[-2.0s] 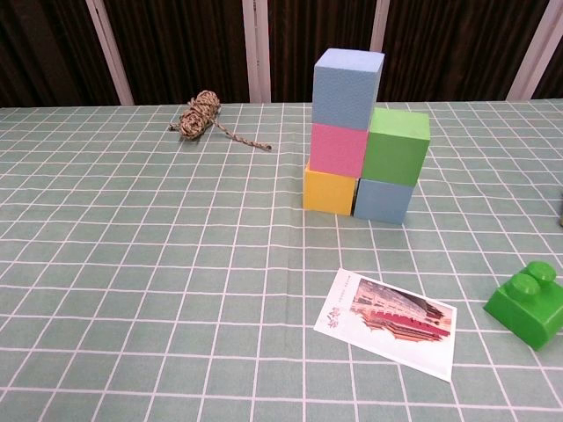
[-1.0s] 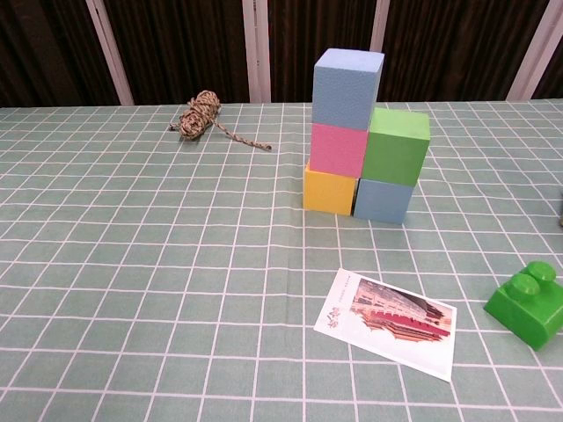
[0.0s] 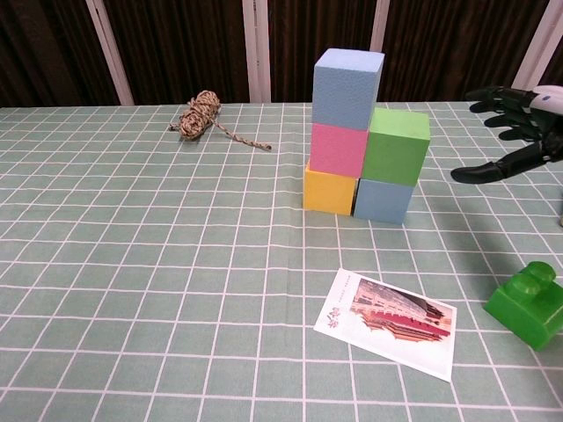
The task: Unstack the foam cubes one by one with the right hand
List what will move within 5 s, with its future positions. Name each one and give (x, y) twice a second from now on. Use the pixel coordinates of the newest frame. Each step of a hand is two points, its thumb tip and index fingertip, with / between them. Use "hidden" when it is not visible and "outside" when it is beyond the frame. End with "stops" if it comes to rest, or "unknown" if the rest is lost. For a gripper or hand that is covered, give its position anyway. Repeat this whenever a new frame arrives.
green foam cube: (397, 146) (397, 146) (394, 142) (400, 134) (401, 129) (413, 117) (450, 95) (494, 87) (492, 129) (487, 145) (487, 145)
right robot hand: (453, 175)/(467, 96) (397, 158)/(418, 83) (372, 150)/(393, 90) (372, 151)/(394, 94) (370, 157)/(396, 98) (388, 143)/(418, 85) (425, 113)/(460, 62) (468, 103)/(502, 51) (471, 133)/(495, 81) (486, 146)/(510, 84) (476, 178)/(481, 104)

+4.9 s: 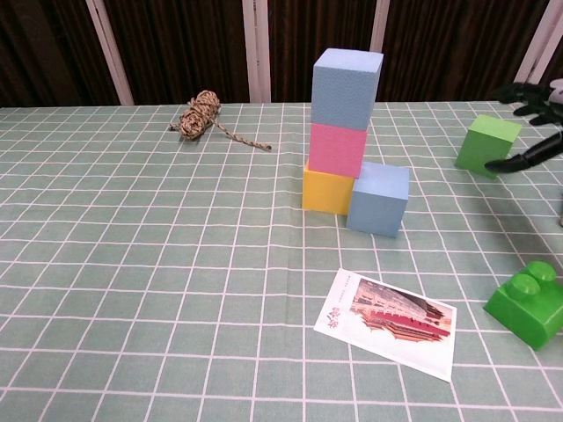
blue foam cube: (378, 199) (378, 199) (378, 199) (380, 198) (399, 191) (459, 183) (484, 202) (486, 207) stops
right robot hand: (486, 166)/(493, 94) (434, 226)/(436, 144) (393, 213)/(399, 136) (367, 201)/(376, 134) (380, 189)/(391, 132) (441, 179)/(448, 122) (460, 196)/(457, 126) (433, 122)/(440, 51) (389, 89)/(400, 26) (341, 95)/(356, 34) (332, 96)/(352, 41)

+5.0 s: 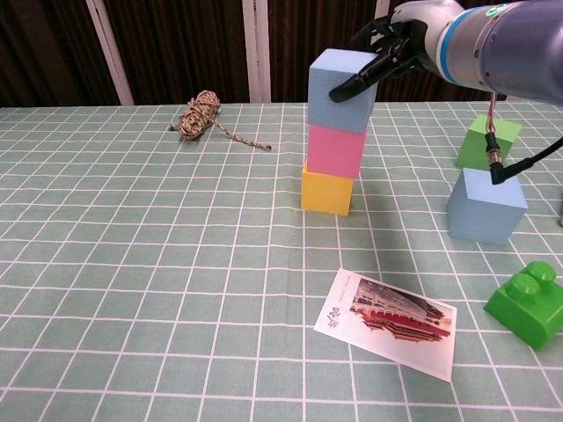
blue foam cube: (343, 91) (355, 56) (427, 61) (448, 164) (398, 232) (377, 260) (375, 265) stops
right robot hand: (332, 96)/(352, 41) (340, 58)/(362, 11) (413, 66)/(430, 11) (435, 179)/(438, 104) (387, 251)/(386, 172) (371, 285)/(361, 197) (387, 251)/(376, 146) (399, 135)/(413, 55) (357, 131)/(375, 60) (322, 142)/(340, 76) (318, 154)/(336, 88)

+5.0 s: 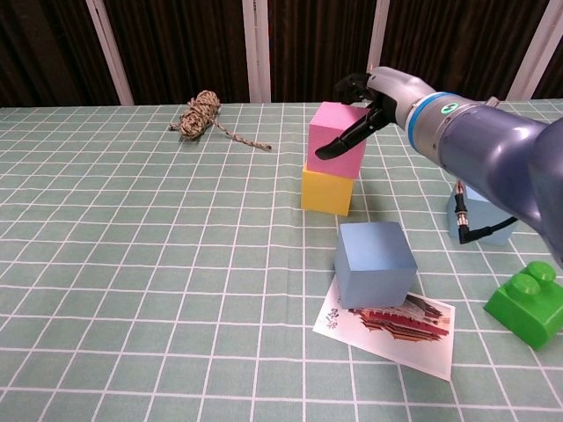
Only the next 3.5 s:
pink foam cube: (340, 140) (350, 125) (357, 109) (360, 111) (362, 135) (364, 144) stops
right robot hand: (318, 154)/(336, 88) (331, 132)/(348, 83) (338, 117)/(357, 71) (342, 118)/(358, 75) (337, 130)/(350, 84) (331, 111)/(346, 59) (435, 113)/(441, 39) (542, 128)/(537, 34)

